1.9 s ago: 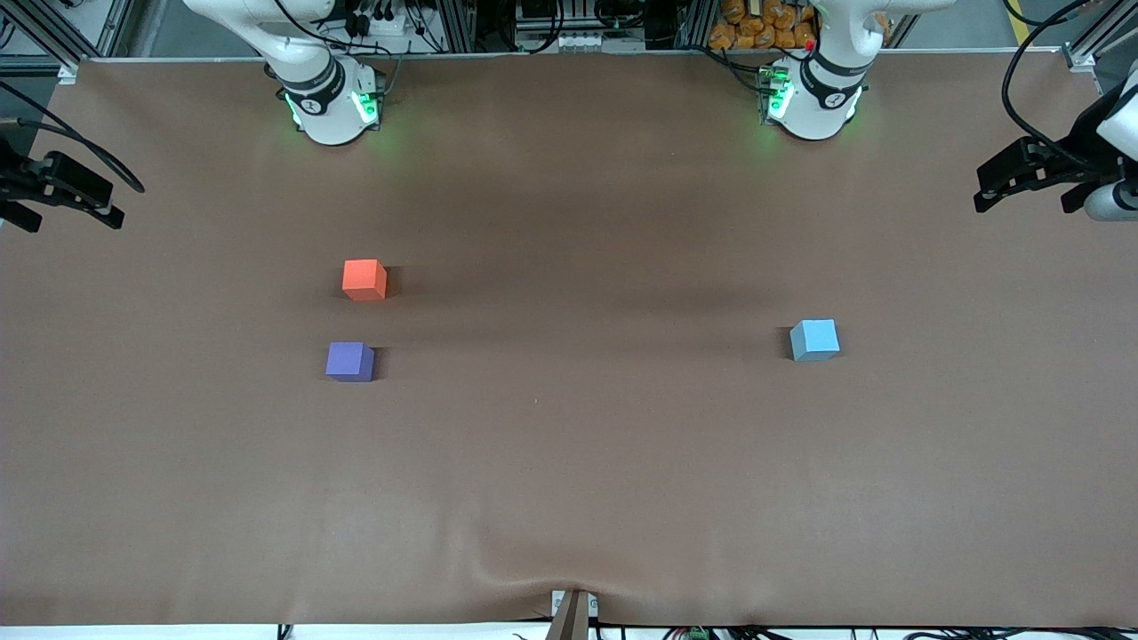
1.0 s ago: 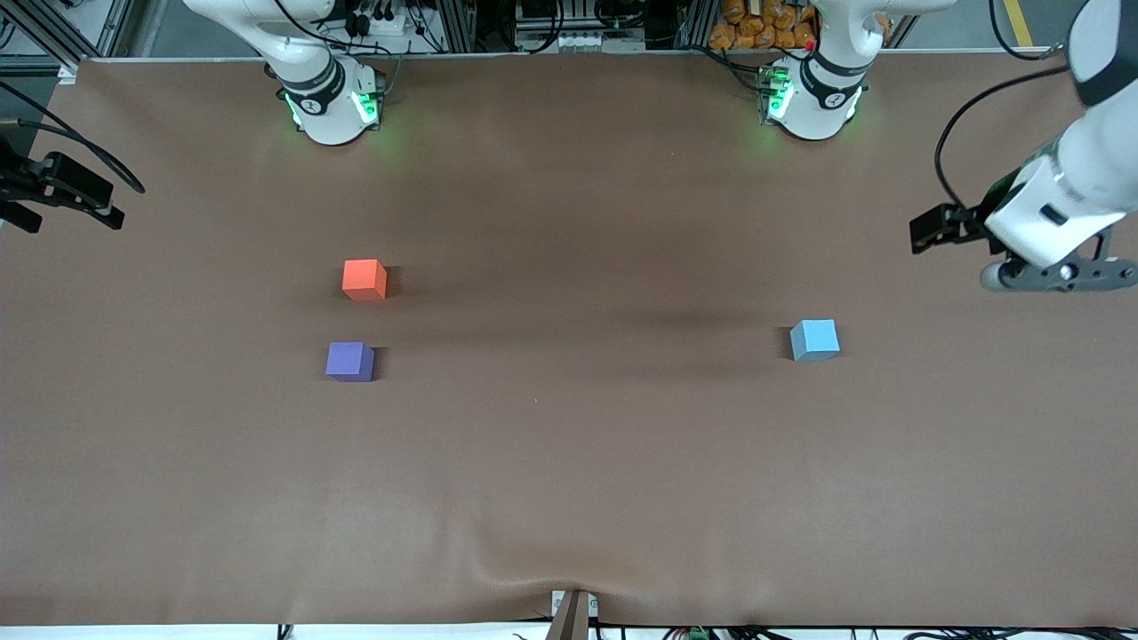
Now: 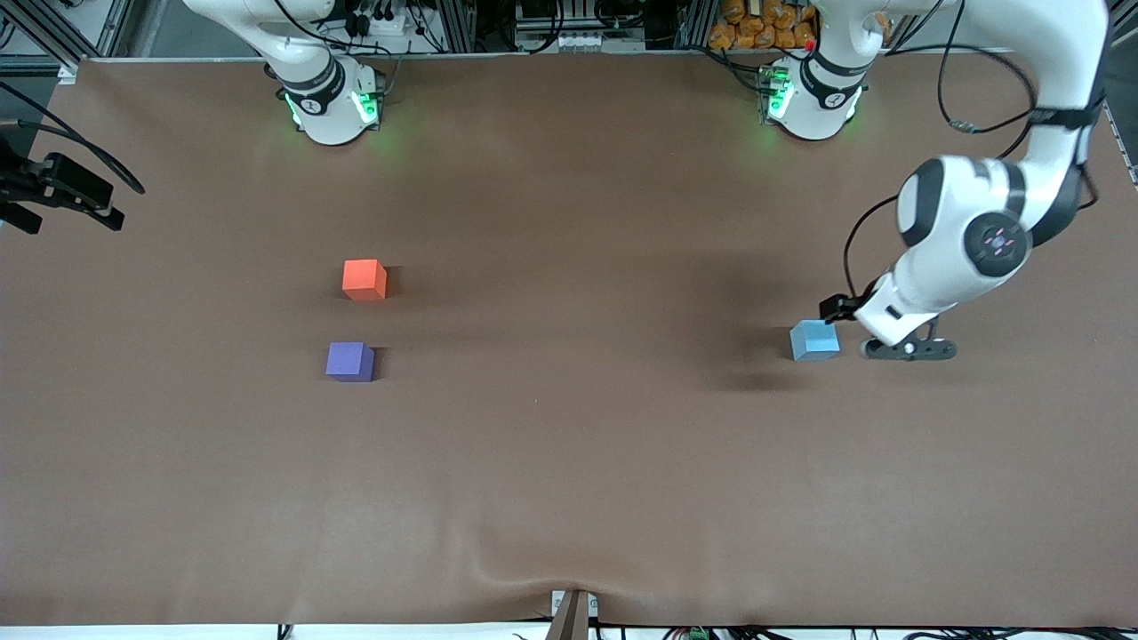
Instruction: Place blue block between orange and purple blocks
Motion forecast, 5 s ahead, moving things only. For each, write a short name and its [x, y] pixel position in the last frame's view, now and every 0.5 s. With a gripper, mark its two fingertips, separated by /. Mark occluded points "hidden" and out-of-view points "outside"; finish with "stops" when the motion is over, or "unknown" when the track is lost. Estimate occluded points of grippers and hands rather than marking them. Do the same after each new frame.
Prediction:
light blue block: [814, 340] [814, 340] [814, 340] [812, 345] [807, 354] [718, 353] hidden hidden hidden [535, 297] [535, 297]
robot's left gripper: [828, 320]/[879, 321] [804, 339]/[851, 338] [797, 343]/[842, 342] [796, 340]/[843, 339] [799, 340]/[829, 340] [716, 355]/[746, 356] [565, 320]/[592, 320] [511, 286]/[549, 290] [550, 330]/[605, 329] [706, 369]/[766, 359] [845, 350]/[907, 342]
robot's right gripper: [42, 227]/[118, 223] [43, 227]/[119, 224] [44, 227]/[120, 224] [44, 228]/[120, 224] [44, 228]/[120, 224] [44, 228]/[120, 224] [50, 229]/[125, 225] [52, 229]/[127, 225] [68, 240]/[140, 236] [231, 246]/[296, 243] [385, 259]/[444, 257]

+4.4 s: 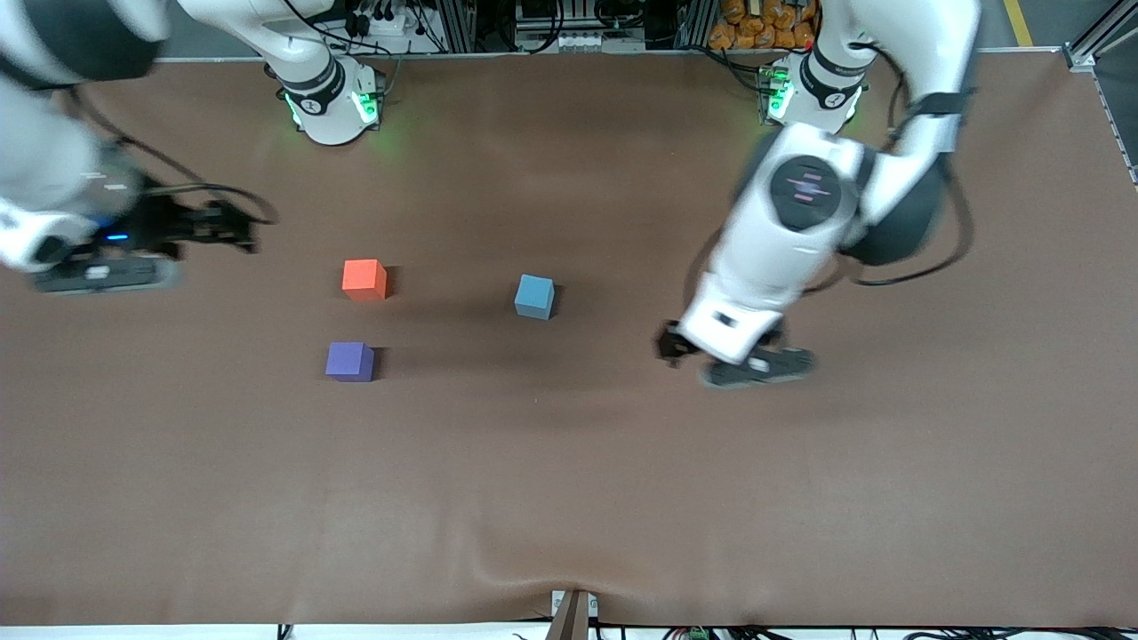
light blue block: [535, 297] [535, 297] [535, 297] [535, 297] [535, 297] [526, 302] [420, 325] [359, 332] [337, 324] [342, 319] [354, 318]
robot's left gripper: [676, 362]/[736, 354] [828, 360]/[889, 351] [896, 296]/[961, 298] [984, 276]/[1056, 275] [982, 268]/[1058, 270] [972, 231]/[1051, 235] [965, 224]/[1045, 229] [964, 226]/[1043, 231] [965, 228]/[1044, 232] [961, 234]/[1040, 239] [952, 241]/[1029, 246]
robot's right gripper: [189, 252]/[256, 246] [361, 255]/[422, 253] [467, 270]/[519, 270] [510, 288]/[557, 290] [514, 291]/[556, 294] [509, 292]/[537, 294] [382, 329]/[410, 330] [338, 329]/[365, 328] [314, 320]/[340, 318] [324, 314]/[350, 311] [338, 313]/[363, 310]

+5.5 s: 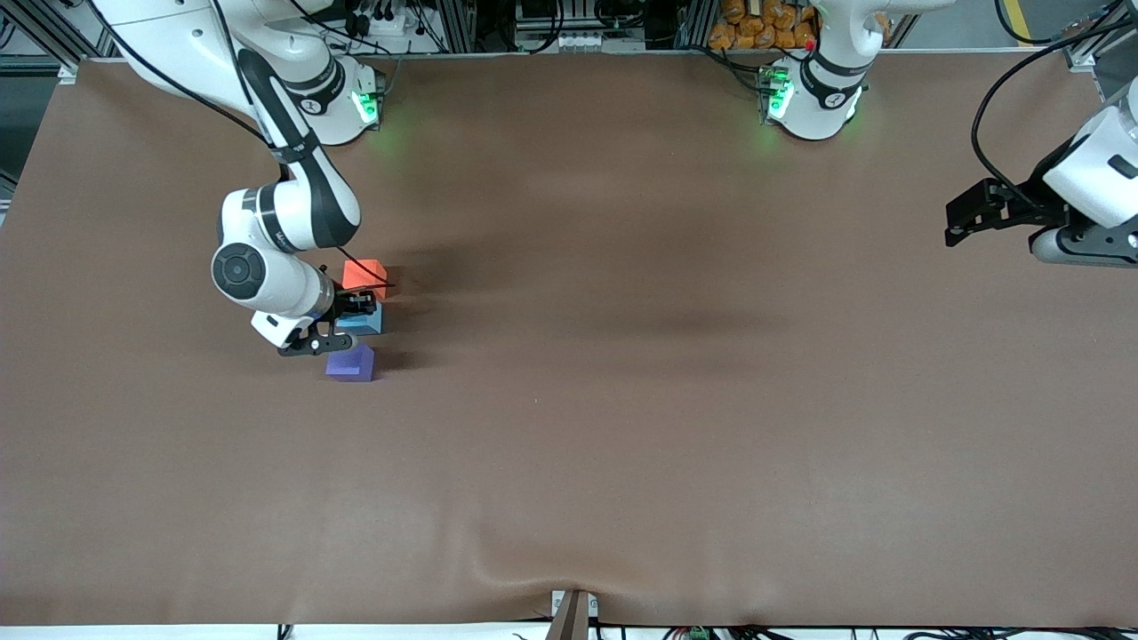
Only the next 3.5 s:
robot's right gripper: [343, 313]/[367, 310] [341, 315]/[368, 312] [312, 316]/[361, 313] [193, 304]/[257, 301] [85, 227]/[161, 228] [48, 192]/[123, 195] [33, 191]/[109, 194] [42, 193]/[119, 194]

